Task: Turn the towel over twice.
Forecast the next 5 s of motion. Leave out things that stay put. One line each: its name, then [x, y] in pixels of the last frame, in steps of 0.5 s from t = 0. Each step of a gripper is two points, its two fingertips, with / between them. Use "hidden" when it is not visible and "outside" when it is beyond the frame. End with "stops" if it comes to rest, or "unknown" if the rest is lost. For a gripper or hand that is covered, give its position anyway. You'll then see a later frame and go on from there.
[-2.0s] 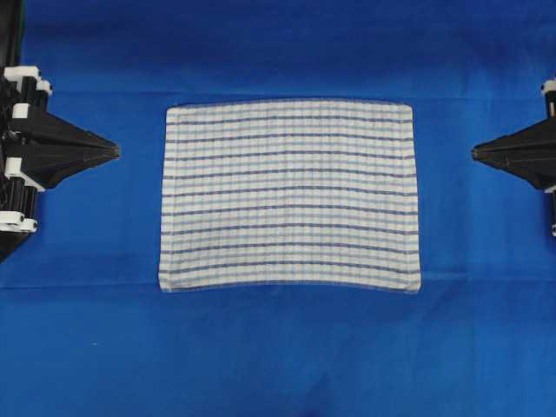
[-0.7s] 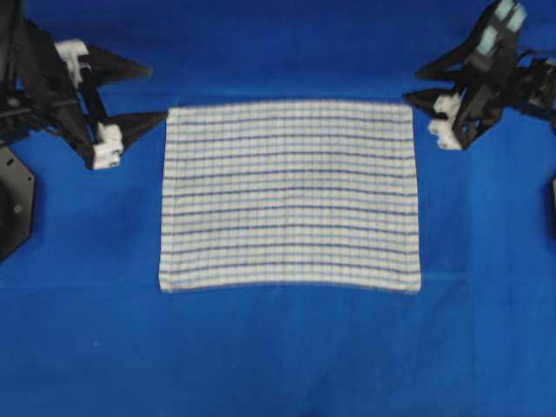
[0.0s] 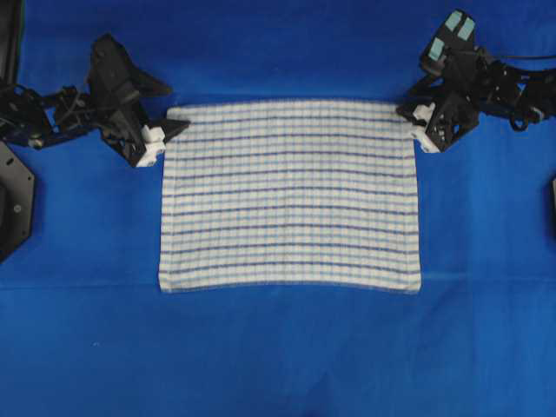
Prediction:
blue-striped white towel: [289, 193] [290, 190] [291, 147] [292, 57] [295, 20] [298, 34] [293, 101] [288, 167] [287, 173] stops
robot's left gripper: [169, 88]/[189, 124] [177, 107]/[179, 111] [177, 62]/[179, 67] outside outside [166, 25]/[168, 31] [173, 187]/[173, 193] [173, 253]/[173, 257] [172, 257]/[172, 262] [178, 231]/[171, 283] [154, 163]/[148, 221]
robot's right gripper: [395, 120]/[416, 87] [401, 109]/[409, 97] [408, 67]/[418, 55] outside outside [440, 36]/[450, 20] [425, 187]/[430, 173] [411, 253]/[415, 239] [400, 267]/[403, 252] [394, 277]/[400, 229] [414, 192]/[421, 139]

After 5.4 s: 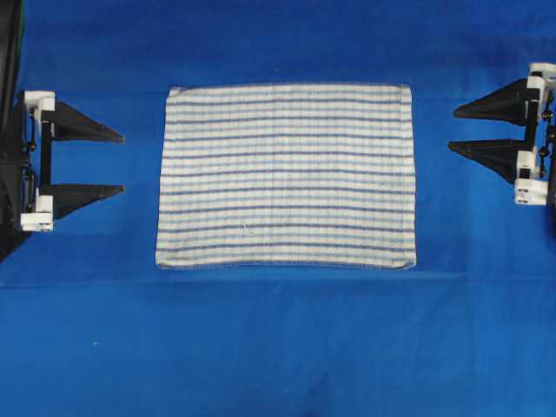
blue-striped white towel: [287, 175] [287, 175] [287, 175] [287, 175] [287, 175] [287, 172] [292, 135] [301, 61] [299, 30] [299, 63] [297, 111]
robot's left gripper: [121, 136]/[121, 193] [119, 120]/[123, 176] [136, 86]/[152, 134] [164, 75]/[185, 115] [167, 74]/[187, 107] [174, 91]/[176, 96] [179, 53]/[181, 58] outside outside [173, 58]/[175, 64] [176, 199]/[176, 205]
robot's right gripper: [451, 161]/[459, 109] [440, 150]/[449, 100] [395, 115]/[416, 76] [390, 107]/[414, 73] [395, 102]/[413, 78] [398, 96]/[407, 84] [410, 44]/[421, 33] outside outside [440, 54]/[452, 39] [420, 202]/[428, 188]

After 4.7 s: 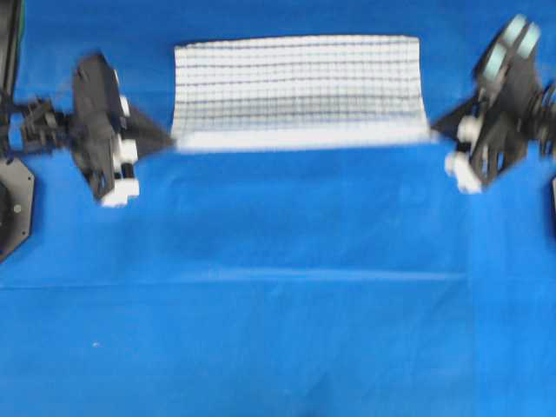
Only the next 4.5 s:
blue-striped white towel: [300, 94] [295, 124] [291, 155] [287, 185] stops
robot's left gripper: [174, 136]/[175, 142] [175, 240]/[175, 246] [169, 266]/[169, 271] [171, 252]/[166, 287] [177, 213]/[168, 263] [125, 116]/[126, 172] [106, 107]/[111, 161] [93, 114]/[96, 168] [75, 123]/[77, 176] [72, 123]/[74, 176]
robot's right gripper: [430, 131]/[440, 117] [413, 239]/[421, 225] [404, 270]/[411, 255] [394, 277]/[404, 250] [386, 240]/[400, 184] [453, 148]/[471, 85] [471, 140]/[486, 82] [489, 144]/[503, 88] [508, 151]/[519, 102] [508, 150]/[519, 102]

